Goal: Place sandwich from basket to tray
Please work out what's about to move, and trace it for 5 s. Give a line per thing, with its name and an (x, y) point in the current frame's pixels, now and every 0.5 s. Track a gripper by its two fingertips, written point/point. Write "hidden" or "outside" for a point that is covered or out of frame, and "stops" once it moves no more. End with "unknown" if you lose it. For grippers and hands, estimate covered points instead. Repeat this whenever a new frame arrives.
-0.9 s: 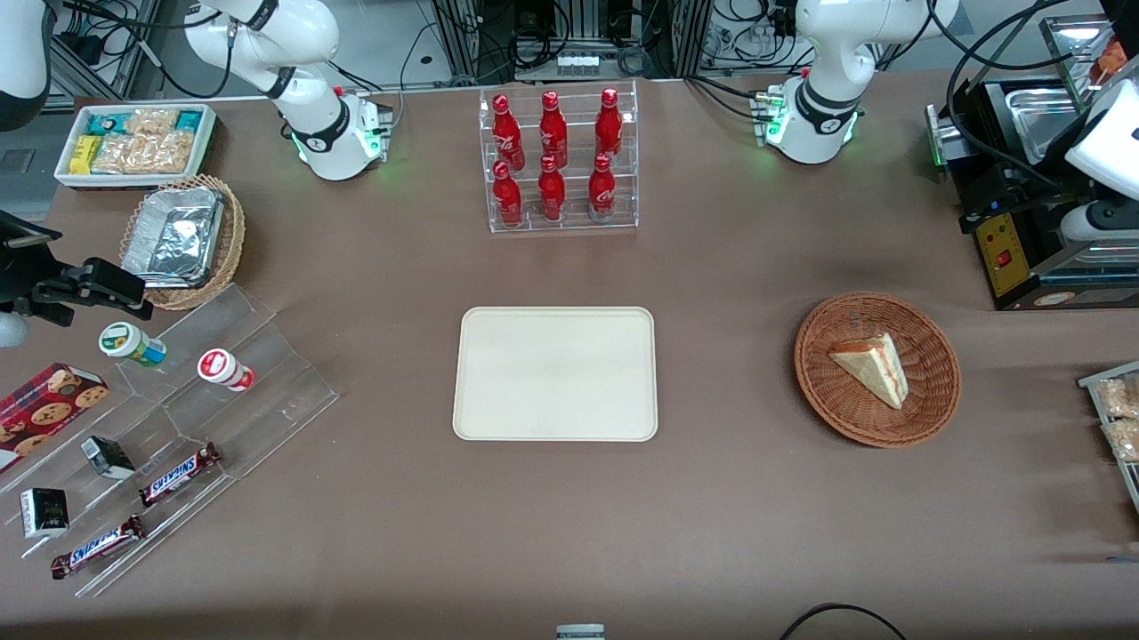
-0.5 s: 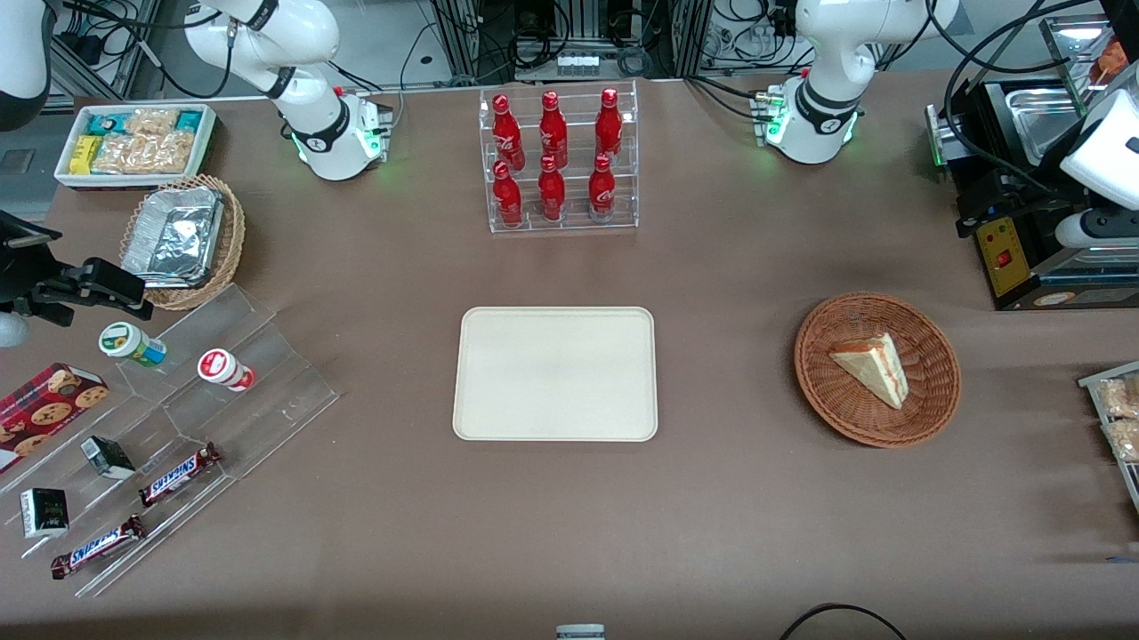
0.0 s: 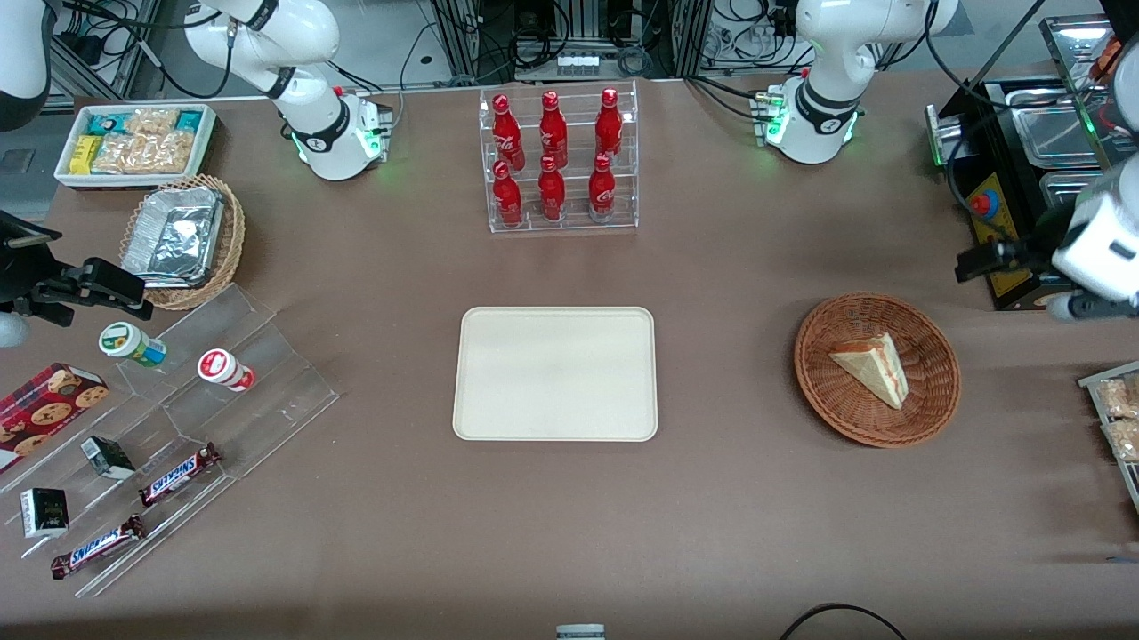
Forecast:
triangular sandwich: (872, 366) (872, 366) (872, 366) (872, 366) (872, 366) (870, 366) (867, 365) (855, 360) (772, 352) (667, 363) (644, 367)
gripper: (961, 275)/(1029, 268) (939, 325)/(991, 304) (904, 344)/(944, 315) (885, 363)/(915, 330) (874, 372)/(903, 339) (867, 372)/(893, 343) (867, 368)/(878, 356) (855, 350)/(869, 340) (762, 336)/(780, 331) (652, 339)/(673, 340) (620, 342)/(638, 343)

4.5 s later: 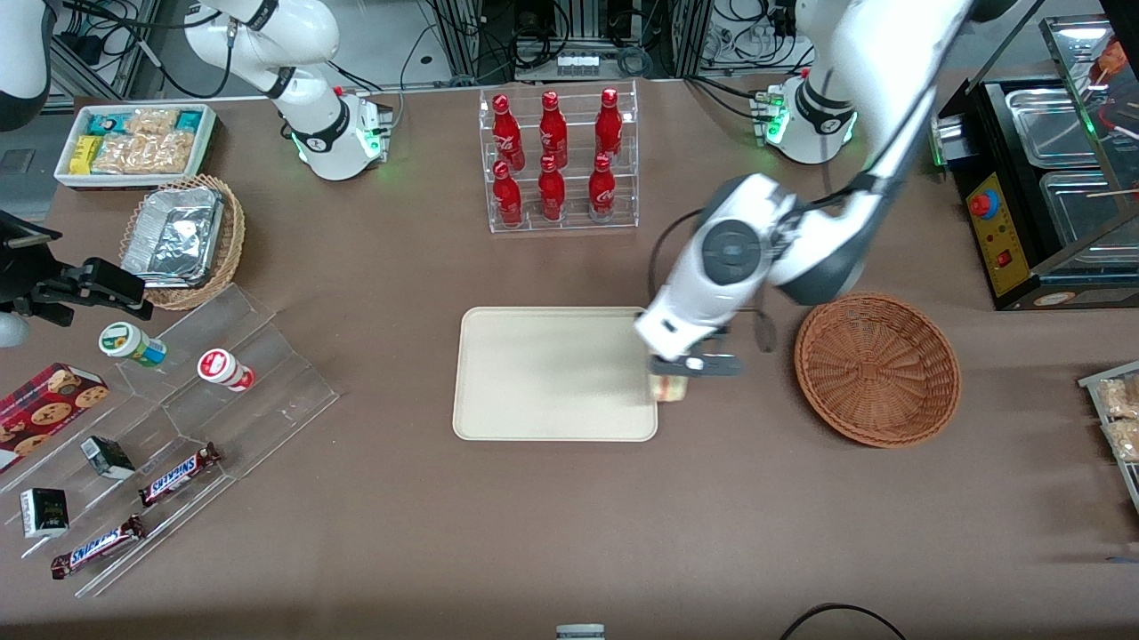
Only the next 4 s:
triangular sandwich: (669, 363) (646, 366) (623, 370) (612, 372) stops
gripper: (661, 340)/(681, 340) (622, 341)/(639, 342) (610, 353)/(627, 354) (606, 355)/(629, 355) (611, 365)/(660, 360) (718, 379)/(774, 367) (827, 362)/(888, 349) (899, 313)/(967, 303) (936, 258)/(1010, 248)

